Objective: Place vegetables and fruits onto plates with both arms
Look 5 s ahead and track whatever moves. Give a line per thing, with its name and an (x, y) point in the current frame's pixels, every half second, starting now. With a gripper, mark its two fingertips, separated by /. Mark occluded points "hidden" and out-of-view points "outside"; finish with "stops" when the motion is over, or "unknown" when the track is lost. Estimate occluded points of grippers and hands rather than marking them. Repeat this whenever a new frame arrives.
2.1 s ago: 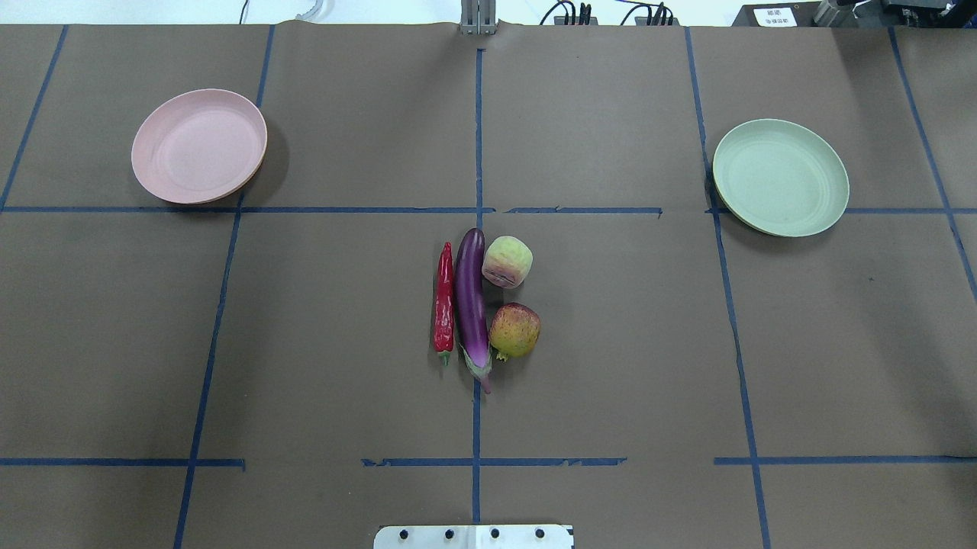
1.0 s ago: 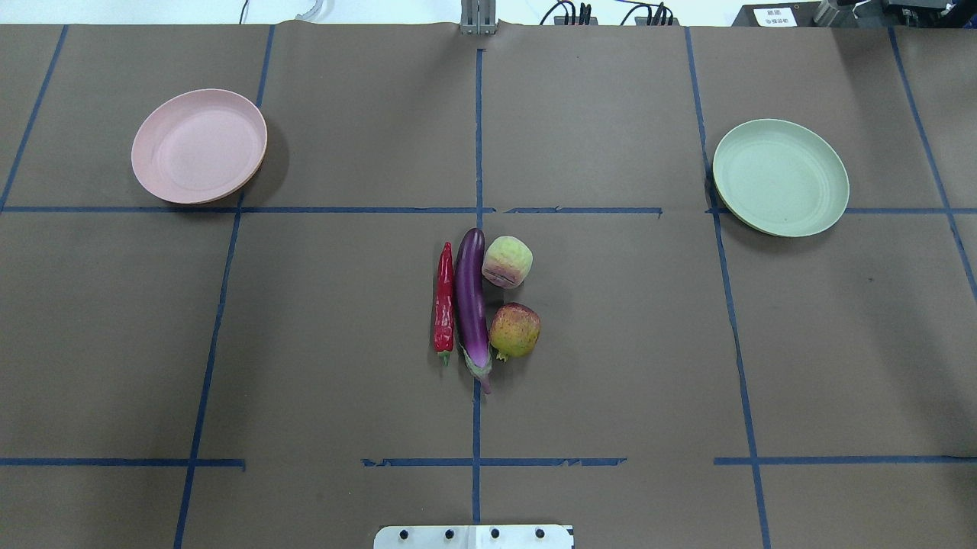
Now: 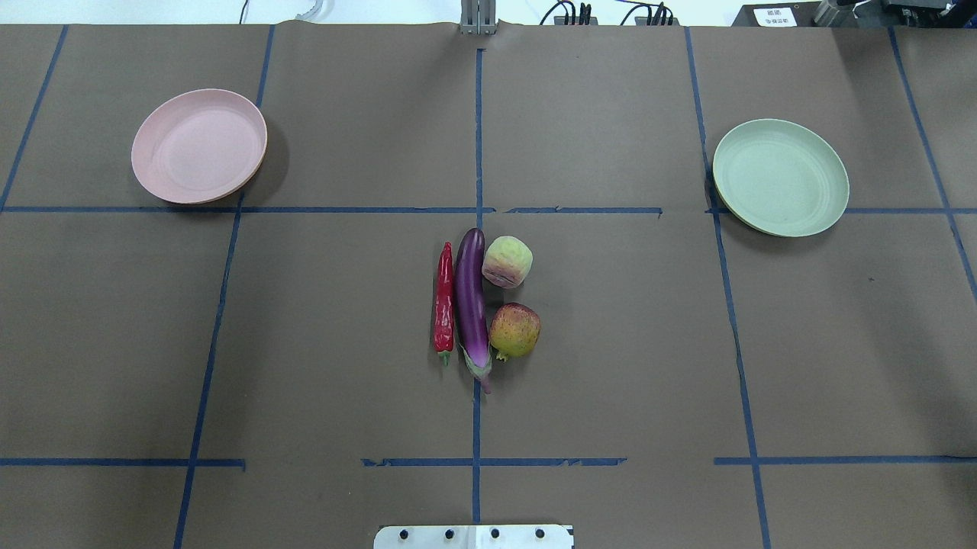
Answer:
pomegranate: (514, 331) (514, 331) (514, 331) (514, 331) (514, 331) (533, 332) (558, 334) (602, 315) (711, 224) (786, 162) (809, 139)
robot's left gripper: outside outside outside outside outside outside outside outside outside (54, 242)/(97, 251) (286, 268)/(341, 275)
robot's right gripper: outside outside (811, 242)/(873, 247) (565, 280)/(624, 302) (486, 287)/(538, 317) (494, 311)/(545, 339) (500, 317)/(540, 340) (577, 319)/(624, 342) (685, 224)/(737, 235) (765, 147)/(815, 151) (784, 135)/(840, 137)

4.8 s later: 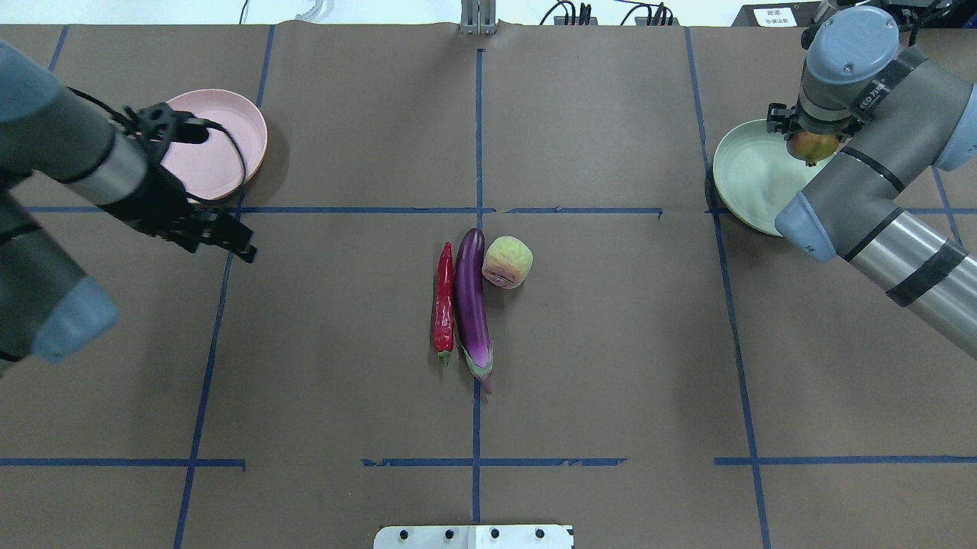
purple eggplant: (472, 305) (472, 305) (472, 305) (476, 305) (476, 305) (476, 305) (476, 305) (476, 305) (465, 299) (382, 233) (295, 171)
robot's left gripper: (198, 251)/(250, 260) (370, 303)/(428, 307) (421, 322)/(478, 323) (425, 319)/(481, 318) (432, 319)/(488, 315) (432, 312)/(488, 308) (444, 318)/(498, 314) (460, 326)/(503, 323) (469, 326)/(489, 324) (416, 283)/(434, 279) (287, 196)/(306, 192)
robot's right gripper: (789, 135)/(838, 136) (778, 135)/(839, 138) (777, 141)/(837, 144) (775, 148)/(836, 152) (772, 152)/(832, 157) (766, 157)/(826, 161) (761, 160)/(820, 165) (760, 161)/(819, 166) (757, 162)/(817, 167) (704, 178)/(762, 187) (573, 210)/(626, 237)

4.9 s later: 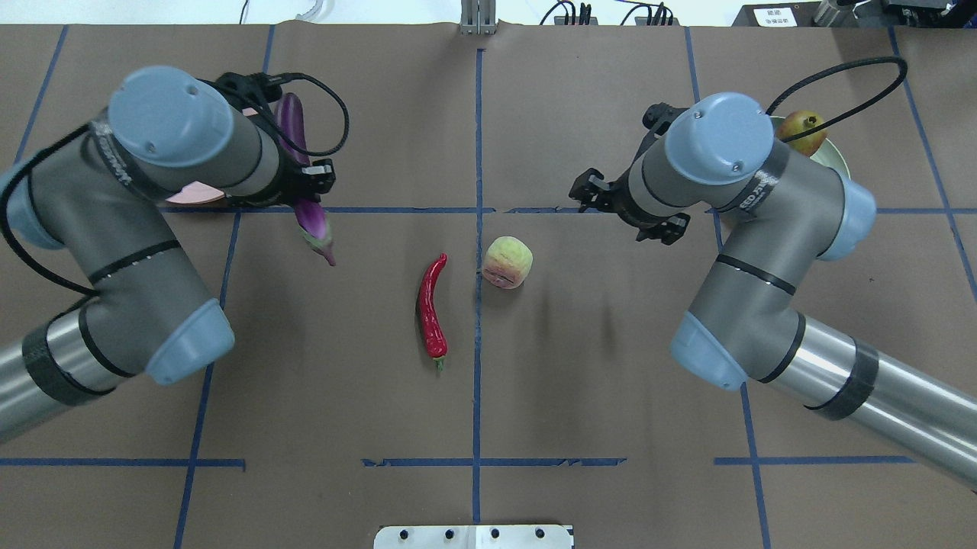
purple eggplant: (301, 174) (254, 149) (211, 125) (183, 112) (192, 127) stops
pale peach: (507, 262) (507, 262) (507, 262) (508, 259) (520, 241) (623, 187) (765, 146) (775, 154) (784, 163) (791, 169) (791, 169)
red chili pepper: (432, 311) (432, 311) (432, 311) (432, 311) (432, 311) (432, 311) (432, 311) (432, 311) (432, 310) (413, 294) (340, 231)
robot's left gripper: (302, 204)/(320, 199) (244, 176)/(262, 172) (204, 152)/(223, 149) (177, 134)/(195, 132) (179, 136)/(218, 132) (237, 161)/(289, 149) (353, 226)/(405, 211) (404, 277)/(459, 265) (417, 317)/(458, 310) (399, 284)/(411, 282) (271, 174)/(284, 171)
robot's right gripper: (587, 207)/(640, 232) (505, 209)/(550, 246) (495, 232)/(535, 270) (484, 244)/(522, 281) (503, 226)/(533, 256) (639, 155)/(674, 181) (745, 138)/(786, 153) (769, 144)/(820, 159) (753, 134)/(810, 152) (749, 133)/(807, 153) (765, 156)/(825, 178)

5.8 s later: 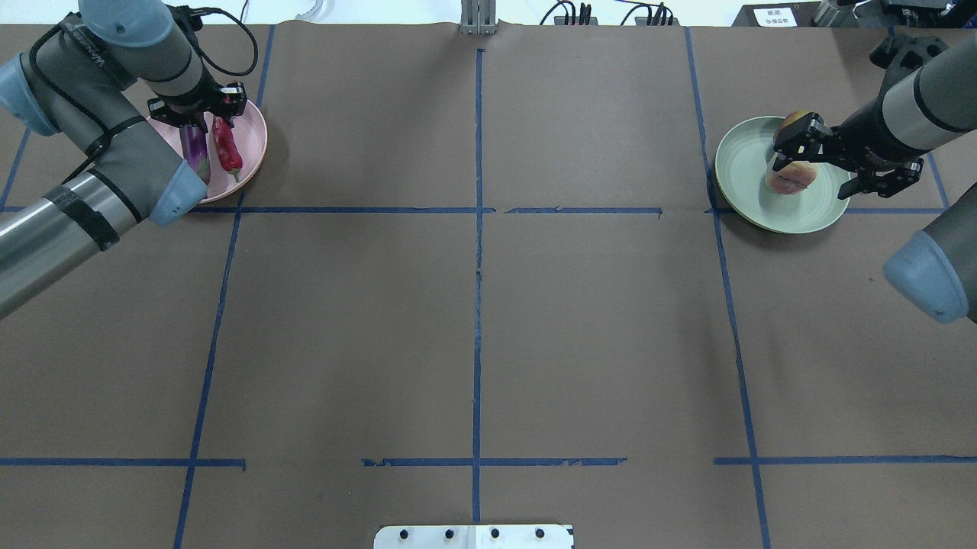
robot's left gripper: (212, 131)/(231, 127) (156, 153)/(210, 137) (26, 194)/(85, 194) outside outside outside outside outside outside outside outside
robot's right gripper: (777, 167)/(838, 192) (794, 176)/(859, 201) (892, 185)/(964, 197) outside outside outside outside stops

